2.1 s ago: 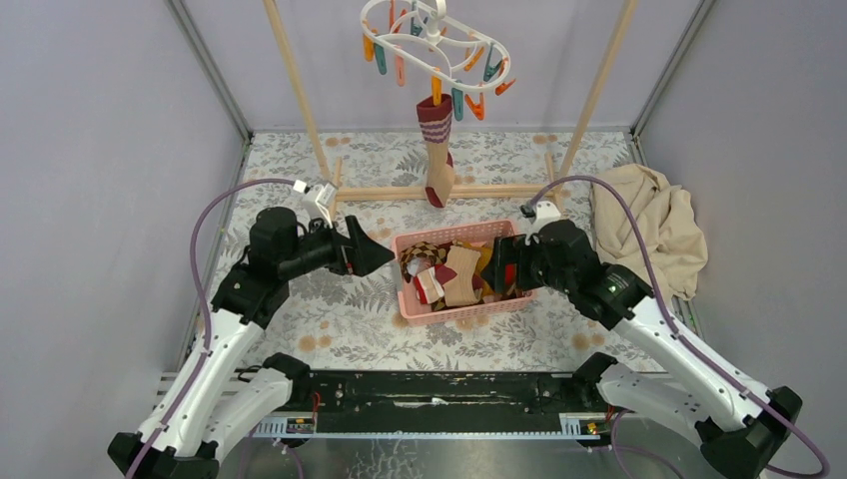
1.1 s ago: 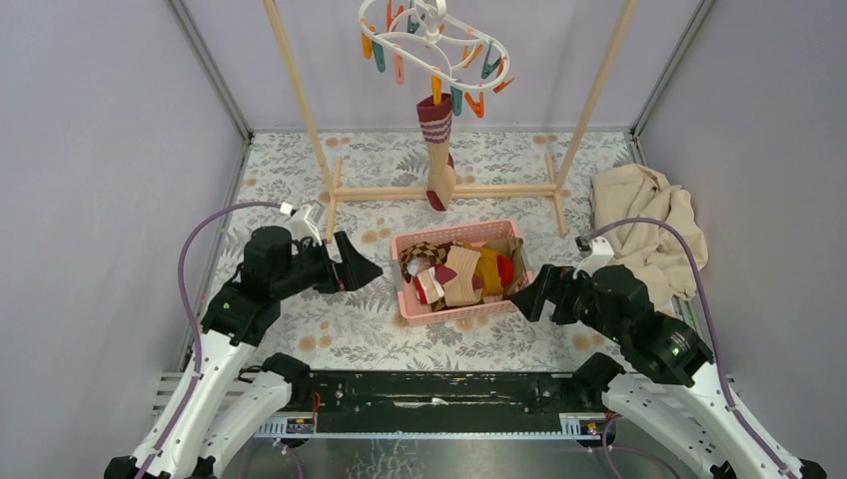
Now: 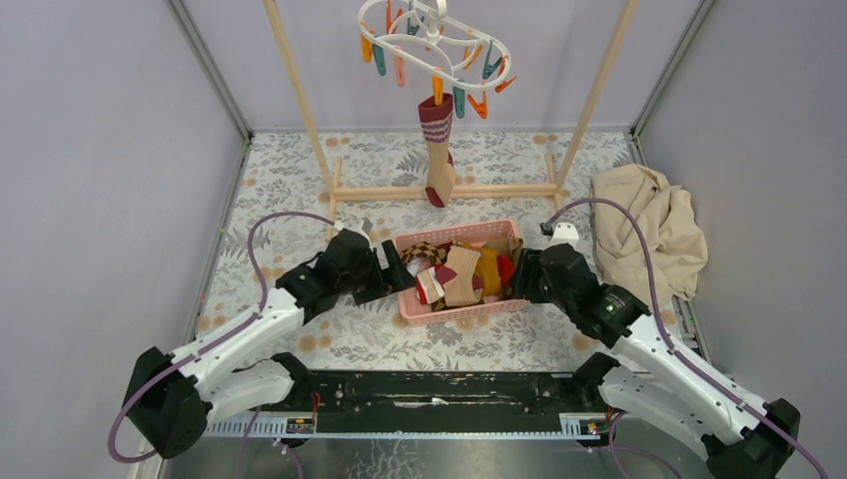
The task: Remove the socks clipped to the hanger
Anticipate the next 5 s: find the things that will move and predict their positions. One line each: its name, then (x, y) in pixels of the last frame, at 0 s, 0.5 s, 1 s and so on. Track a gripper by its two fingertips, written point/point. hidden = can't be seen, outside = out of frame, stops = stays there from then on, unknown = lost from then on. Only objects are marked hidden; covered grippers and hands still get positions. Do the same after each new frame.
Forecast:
robot's left gripper: (389, 292)/(417, 283) (397, 276)/(407, 271) (386, 260)/(407, 249) (377, 251)/(404, 241) (372, 248)/(401, 239) (370, 248)/(399, 239) (368, 252)/(397, 243) (366, 254)/(395, 245) (364, 254)/(394, 246) stops
robot's right gripper: (510, 279)/(532, 279) (510, 274)/(525, 274) (490, 248)/(508, 246) (456, 220)/(490, 215) (432, 192)/(464, 188) (417, 194)/(453, 192) (414, 182)/(449, 181) (438, 173)/(441, 173) (432, 171)/(433, 171) (436, 185)/(436, 185) (442, 177)/(443, 177)

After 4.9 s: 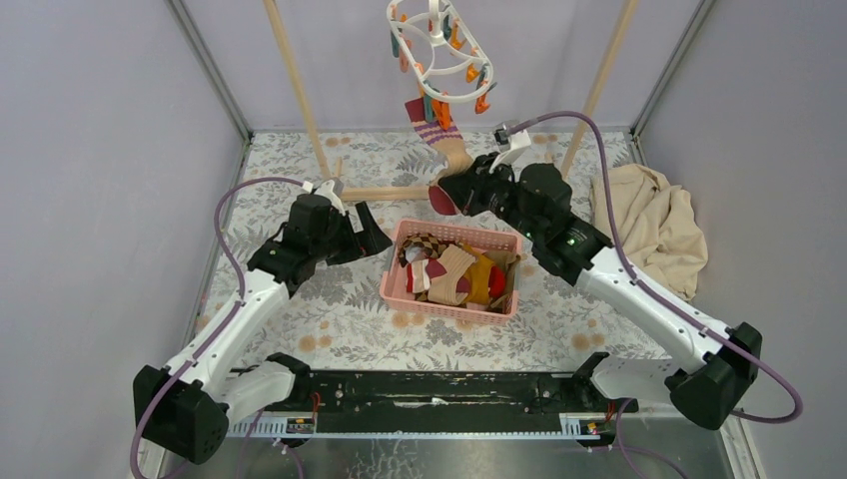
beige sock with maroon striped cuff: (443, 151) (459, 143) (484, 126) (500, 108) (506, 99) (503, 120) (498, 133) (488, 139) (477, 144) (469, 147) (462, 148)
robot's left gripper: (360, 250)/(390, 241) (359, 250)/(389, 241) (359, 249)/(389, 241) (359, 250)/(389, 241) (359, 250)/(389, 241) (363, 230)/(392, 221) (392, 180)/(421, 173) (407, 137)/(435, 131) (415, 101)/(443, 99) (411, 89)/(434, 89) (411, 87)/(433, 89)
robot's right gripper: (441, 180)/(442, 180) (457, 164)/(458, 164) (487, 141)/(488, 142) (507, 116)/(508, 116) (509, 106)/(510, 107) (505, 129)/(506, 129) (501, 148)/(501, 148) (479, 158)/(480, 159) (472, 163)/(472, 163) (465, 167)/(466, 167) (455, 171)/(456, 171)

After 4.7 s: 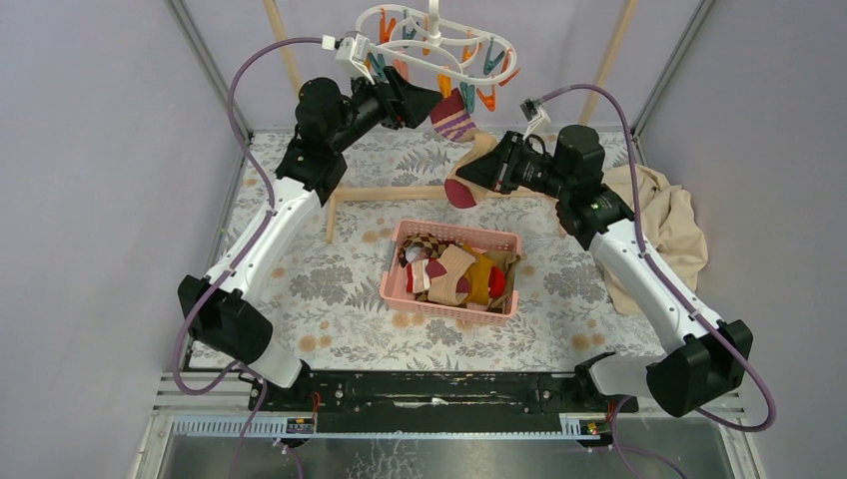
beige sock with maroon striped cuff: (463, 148) (462, 148) (461, 148) (461, 148) (461, 148) (458, 152) (457, 154) (457, 156) (460, 171) (466, 192) (471, 200)
robot's left gripper: (412, 88)/(435, 89) (410, 82)/(427, 84) (421, 83)/(434, 86) (424, 75)/(438, 80) (425, 70)/(439, 76) (431, 74)/(447, 81) (439, 77)/(456, 85) (439, 70)/(451, 75) (438, 69)/(445, 72) (440, 69)/(441, 70) (431, 82)/(446, 87)
robot's right gripper: (458, 171)/(459, 171) (455, 170)/(455, 170) (455, 171)/(455, 171) (454, 173)/(455, 173) (453, 174)/(454, 174) (449, 177)/(449, 177) (446, 179)/(447, 179) (447, 183)/(447, 183) (447, 187)/(448, 187) (448, 190)/(448, 190) (453, 197)/(453, 197)

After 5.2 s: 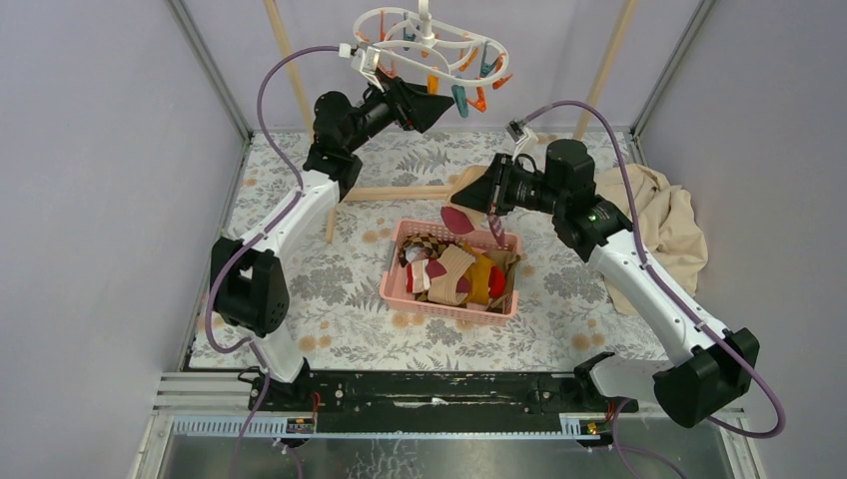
beige sock with maroon striped cuff: (472, 204) (451, 226) (428, 248) (426, 263) (429, 271) (430, 273) (430, 273) (432, 272) (435, 271) (439, 265) (439, 252)
robot's left gripper: (426, 85)/(445, 92) (417, 103)/(437, 110) (393, 145)/(416, 155) (378, 188)/(402, 197) (374, 211)/(398, 218) (376, 217)/(400, 222) (386, 229)/(411, 233) (408, 254)/(438, 259) (406, 268)/(433, 272) (408, 270)/(430, 273) (410, 259)/(432, 262)
robot's right gripper: (453, 198)/(453, 198) (436, 225)/(437, 225) (415, 251)/(415, 251) (415, 268)/(415, 268) (421, 278)/(422, 278) (427, 280)/(437, 278) (431, 261)/(448, 255) (458, 275)/(479, 269) (480, 273)/(501, 271) (477, 264)/(498, 262) (478, 240)/(498, 239)

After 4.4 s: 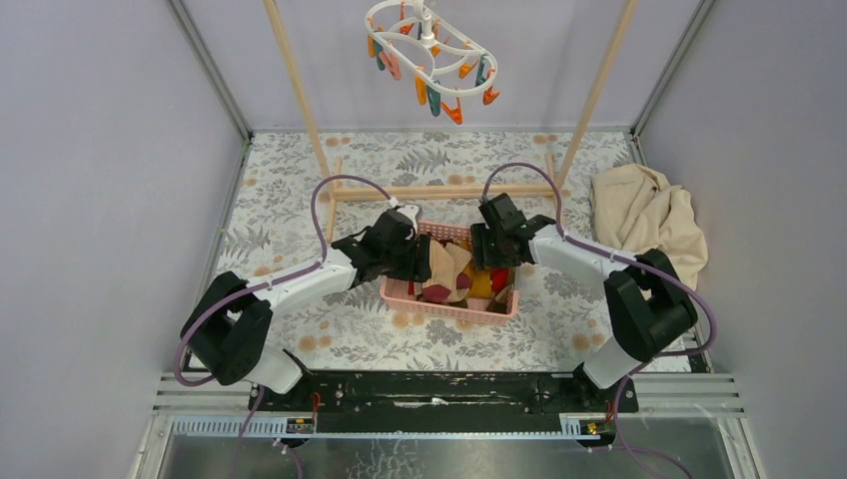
beige sock with maroon striped cuff: (439, 267) (439, 254) (439, 240) (438, 226) (434, 218) stops
pink basket of socks: (451, 271) (452, 260) (452, 249) (452, 238) stops
robot's left gripper: (408, 271)/(430, 274) (410, 262)/(432, 265) (410, 237)/(432, 239) (407, 223)/(428, 224) (403, 203)/(429, 204) (387, 197)/(420, 198) (354, 209)/(390, 209) (344, 220)/(379, 221) (348, 209)/(383, 214) (336, 214)/(372, 220) (305, 229)/(341, 228)
robot's right gripper: (478, 266)/(499, 264) (478, 244)/(498, 243) (473, 219)/(493, 218) (469, 204)/(488, 204) (468, 197)/(491, 198) (471, 177)/(506, 177) (507, 197)/(546, 196) (548, 227)/(587, 232) (563, 243)/(601, 252) (567, 241)/(602, 251) (556, 232)/(592, 238)

